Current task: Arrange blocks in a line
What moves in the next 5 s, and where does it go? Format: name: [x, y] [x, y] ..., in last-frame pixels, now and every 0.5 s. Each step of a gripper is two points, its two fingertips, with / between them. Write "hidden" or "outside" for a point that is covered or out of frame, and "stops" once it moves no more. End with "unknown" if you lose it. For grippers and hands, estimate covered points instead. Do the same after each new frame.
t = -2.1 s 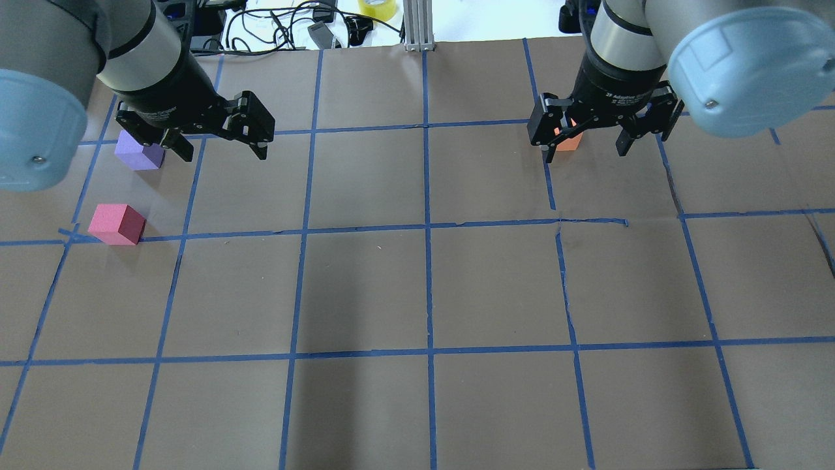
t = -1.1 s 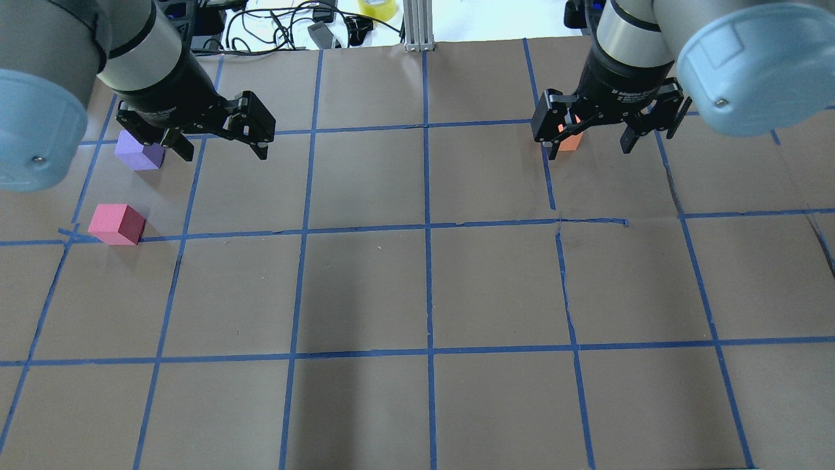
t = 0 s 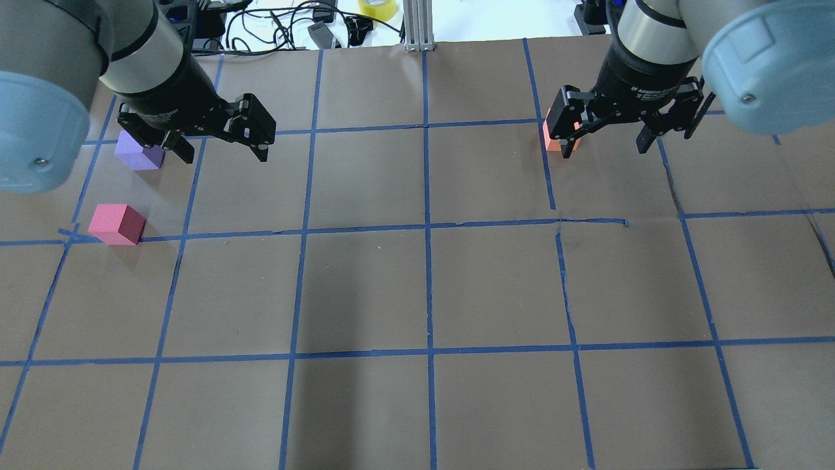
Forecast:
orange block: [562, 129] [562, 129] [562, 129] [562, 129] [562, 129] [562, 129] [562, 129] [562, 129] [562, 129] [559, 119] [518, 109]
robot's right gripper: [568, 151]/[638, 148] [574, 141]/[644, 137] [583, 136]/[652, 133] [590, 118]/[654, 112] [580, 107]/[634, 98] [566, 102]/[614, 95] [554, 109]/[599, 105] [544, 120]/[586, 118] [544, 129]/[583, 127] [549, 123]/[575, 122] [502, 107]/[529, 107]

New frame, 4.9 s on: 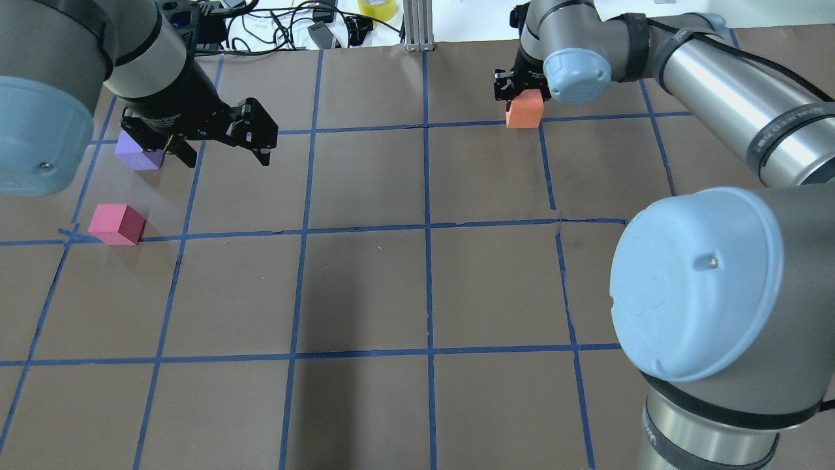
orange block: [524, 107] [466, 119] [430, 131] [417, 139] [414, 144] [410, 149] stops
robot's left gripper: [198, 161]/[265, 159] [198, 162]/[265, 160] [198, 162]/[265, 160] [198, 162]/[265, 160] [198, 163]/[265, 160] [198, 162]/[265, 160] [198, 163]/[265, 161] [194, 145]/[260, 143] [218, 118]/[280, 112] [265, 115]/[319, 106] [336, 133]/[383, 125]
robot's right gripper: [510, 107]/[537, 106] [453, 119]/[479, 120] [419, 128]/[445, 130] [405, 142]/[430, 143] [401, 148]/[426, 149] [392, 145]/[434, 147] [398, 121]/[443, 125] [451, 95]/[503, 93] [531, 124]/[592, 120] [591, 149]/[660, 148] [599, 144]/[671, 143]

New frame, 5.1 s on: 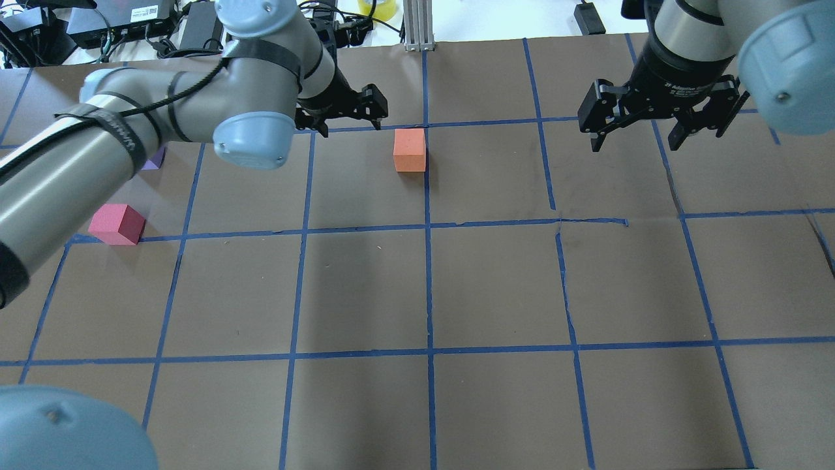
orange block: [410, 150] [409, 150] [408, 150] [407, 150] [407, 150] [398, 147] [340, 137] [248, 126] [186, 134] [128, 155] [125, 167]
robot's left gripper: [345, 134]/[391, 127] [375, 142]/[418, 134] [383, 155]/[423, 146] [385, 140]/[426, 131] [384, 146]/[425, 138] [386, 157]/[420, 151] [347, 136]/[372, 134] [235, 130]/[260, 127] [150, 147]/[174, 141] [123, 163]/[148, 158] [111, 181]/[135, 176]

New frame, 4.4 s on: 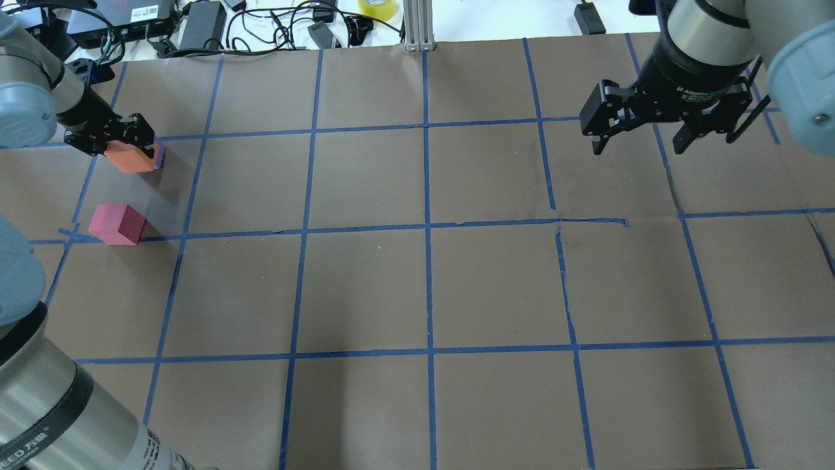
orange block: [129, 153] [126, 165] [122, 177] [122, 187] [127, 192] stops
robot's left gripper: [127, 160]/[151, 155] [115, 178]/[139, 173] [109, 188]/[133, 183] [116, 194]/[140, 190] [122, 198]/[145, 195] [114, 199]/[150, 194] [106, 186]/[148, 182] [138, 158]/[189, 158] [227, 154]/[289, 156] [196, 159]/[268, 163] [140, 138]/[214, 135]

